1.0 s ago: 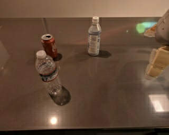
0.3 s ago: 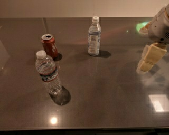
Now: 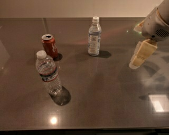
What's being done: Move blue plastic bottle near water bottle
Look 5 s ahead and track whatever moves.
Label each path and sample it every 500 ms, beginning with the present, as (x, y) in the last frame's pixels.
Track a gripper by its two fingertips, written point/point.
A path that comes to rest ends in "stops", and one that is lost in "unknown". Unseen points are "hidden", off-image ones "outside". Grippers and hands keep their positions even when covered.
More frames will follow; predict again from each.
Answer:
blue plastic bottle: (94, 38) (94, 38) (94, 38) (94, 38) (94, 38) (94, 37) (96, 37) (97, 40) (98, 47) (94, 55) (88, 59)
robot gripper: (131, 67)/(134, 30) (120, 59)/(125, 26) (110, 53)/(117, 23) (100, 48)/(108, 21) (94, 42)/(102, 20) (92, 38)/(97, 24) (93, 35)/(96, 26) (95, 39)/(97, 29) (97, 46)/(98, 35) (94, 55)/(95, 41) (88, 58)/(89, 44)

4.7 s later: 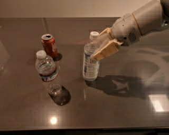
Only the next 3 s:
blue plastic bottle: (92, 57) (86, 59) (81, 61) (78, 62) (75, 64) (74, 64) (73, 64)
robot gripper: (92, 57)/(93, 43) (85, 59)/(87, 45) (81, 60)/(82, 46) (77, 62)/(78, 47) (74, 65)/(75, 49) (75, 67)/(74, 45) (76, 70)/(73, 40)

